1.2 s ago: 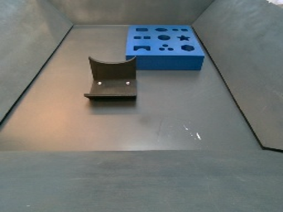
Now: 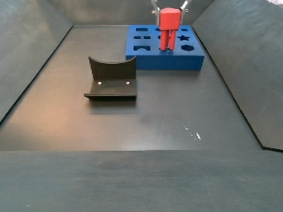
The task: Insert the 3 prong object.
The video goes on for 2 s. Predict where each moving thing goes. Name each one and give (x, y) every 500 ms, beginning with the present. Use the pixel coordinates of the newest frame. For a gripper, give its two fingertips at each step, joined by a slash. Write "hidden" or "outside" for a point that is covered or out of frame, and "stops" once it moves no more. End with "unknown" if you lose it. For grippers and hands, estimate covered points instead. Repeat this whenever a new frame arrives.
red three-prong object: (169, 27) (169, 27) (169, 28) (168, 29) (172, 35)
robot gripper: (158, 24)/(181, 23) (158, 25)/(181, 24) (158, 26)/(181, 25) (158, 27)/(180, 27) (162, 34)/(183, 35)

